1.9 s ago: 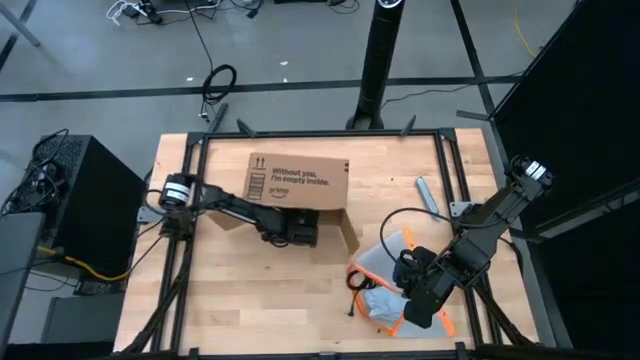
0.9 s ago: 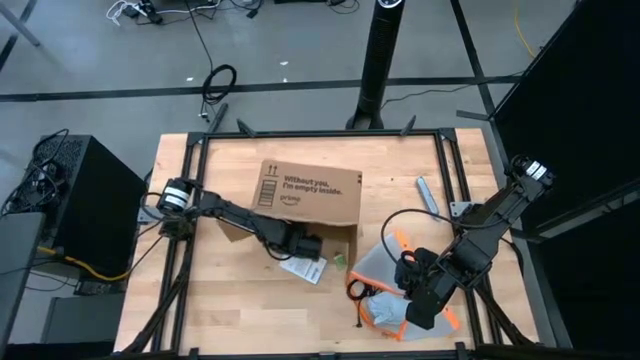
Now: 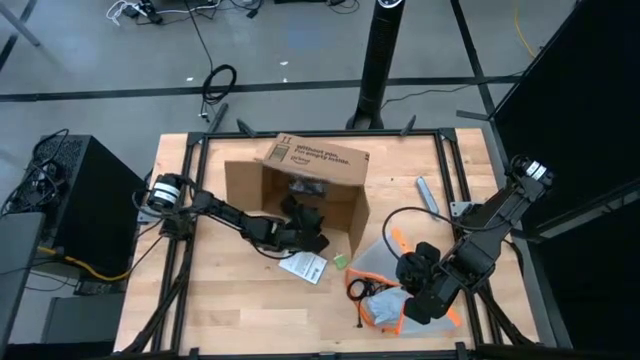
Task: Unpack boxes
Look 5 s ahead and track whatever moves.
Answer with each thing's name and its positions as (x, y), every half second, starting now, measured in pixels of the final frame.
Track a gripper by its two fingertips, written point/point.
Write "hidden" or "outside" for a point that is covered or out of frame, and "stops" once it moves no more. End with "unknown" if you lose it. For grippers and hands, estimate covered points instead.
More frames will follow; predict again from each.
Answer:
cardboard box: (310, 193) (311, 189) (313, 184) (314, 181) (316, 185) (314, 184) (314, 183) (329, 181) stops
clear bag of black parts: (308, 187) hidden hidden hidden hidden hidden hidden hidden hidden (324, 221) (334, 277)
robot's left gripper: (315, 206)/(321, 212) (312, 208)/(320, 219) (310, 184)/(321, 192) (312, 181)/(322, 187) (323, 187)/(328, 198) (319, 192)/(323, 199) (317, 195)/(317, 196) (316, 192)/(316, 192) (326, 186)/(326, 186) (308, 198)/(308, 199) (335, 255)/(335, 255)
robot's right gripper: (402, 288)/(402, 288) (401, 284)/(401, 284) (398, 280)/(398, 280) (398, 278)/(398, 278) (402, 276)/(402, 276) (398, 281)/(398, 281) (404, 286)/(404, 286) (407, 288)/(407, 288) (410, 288)/(410, 288) (410, 282)/(410, 282) (399, 271)/(399, 271)

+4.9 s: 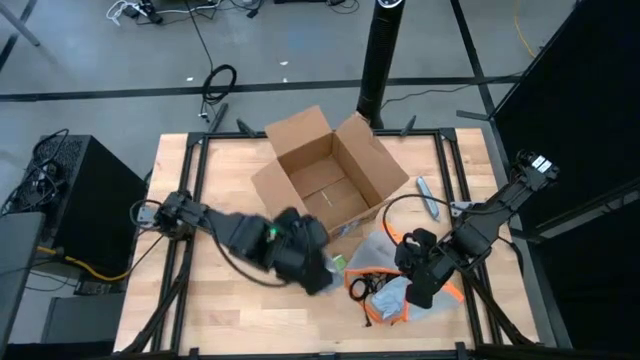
cardboard box: (330, 183) (330, 183) (330, 183) (330, 183) (329, 180) (329, 179) (329, 179) (328, 176) (328, 171) (329, 167) (328, 164)
mesh pouch with orange trim: (401, 274) (396, 272) (395, 274) (396, 277) (401, 287) stops
coiled black cable: (365, 291) (361, 286) (356, 287) (355, 289) hidden (368, 272) hidden hidden hidden hidden hidden
small green box: (340, 261) (336, 258) (334, 258) (334, 258) (339, 253) (341, 251) hidden hidden hidden (346, 236) hidden
clear bag of black parts: (330, 273) (348, 291) (345, 306) (344, 307) (365, 292) (367, 292) (367, 288) (365, 286) (363, 284) (361, 281) (360, 280)
robot's left gripper: (330, 243)/(330, 243) (352, 284)/(352, 284) (338, 308)/(338, 308) (332, 318)/(332, 318) (356, 296)/(356, 296) (336, 283)/(336, 283) (350, 280)/(350, 280) (343, 266)/(343, 267) (342, 263)/(342, 263) (337, 256)/(337, 256) (349, 236)/(349, 237)
robot's right gripper: (401, 273)/(401, 273) (386, 270)/(386, 270) (392, 279)/(392, 279) (397, 286)/(397, 286) (394, 287)/(394, 287) (392, 289)/(392, 289) (388, 290)/(388, 290) (384, 289)/(384, 289) (385, 282)/(385, 282) (395, 272)/(395, 272) (404, 264)/(404, 264)

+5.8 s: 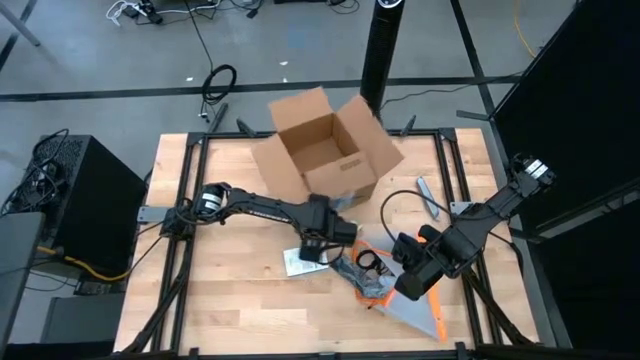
robot's left gripper: (326, 222)/(324, 234) (322, 244)/(321, 257) (365, 233)/(361, 245) (363, 220)/(355, 231) (355, 226)/(349, 236) (346, 233)/(345, 237) (356, 235)/(355, 238) (380, 227)/(374, 238) (371, 232)/(364, 243) (376, 229)/(369, 240) (372, 232)/(364, 244)
robot's right gripper: (405, 266)/(405, 266) (412, 268)/(412, 268) (412, 272)/(412, 272) (407, 278)/(407, 278) (404, 276)/(404, 276) (403, 275)/(403, 275) (408, 279)/(408, 279) (424, 289)/(424, 289) (417, 286)/(417, 286) stops

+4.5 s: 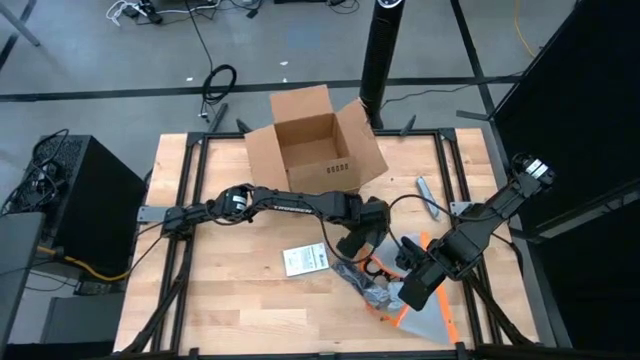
robot's left gripper: (376, 229)/(369, 240) (372, 232)/(364, 244) (350, 231)/(344, 242) (330, 228)/(339, 240) (335, 241)/(349, 250) (345, 246)/(360, 248) (340, 250)/(355, 248) (338, 248)/(352, 247) (342, 242)/(354, 242) (333, 247)/(342, 250) (341, 285)/(346, 293)

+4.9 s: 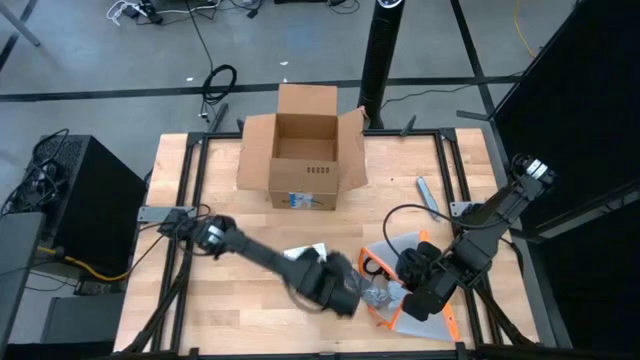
robot's left gripper: (333, 274)/(339, 281) (376, 286)/(381, 296) (394, 267)/(400, 283) (360, 271)/(360, 293) (316, 265)/(314, 286) (296, 232)/(300, 259) (282, 246)/(292, 271) (293, 255)/(304, 278) (295, 239)/(306, 261) (291, 249)/(300, 270) (292, 253)/(306, 273)

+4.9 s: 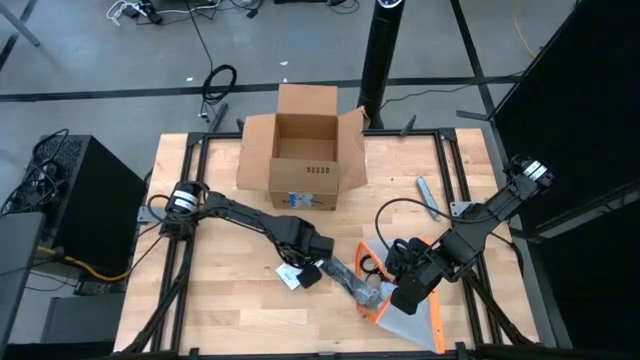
flat white labelled packet: (299, 268) (298, 269) (299, 270) (303, 272) (307, 269) (302, 261) (299, 253) (297, 254) (296, 253) stops
clear bag of black parts: (351, 281) (351, 281) (351, 281) (353, 286) (353, 293) stops
robot's left gripper: (292, 252)/(304, 272) (293, 258)/(305, 277) (291, 260)/(305, 279) (296, 261)/(311, 279) (305, 259)/(308, 262) (296, 247)/(296, 247) (281, 253)/(291, 266) (286, 250)/(302, 269) (283, 244)/(300, 263) stops

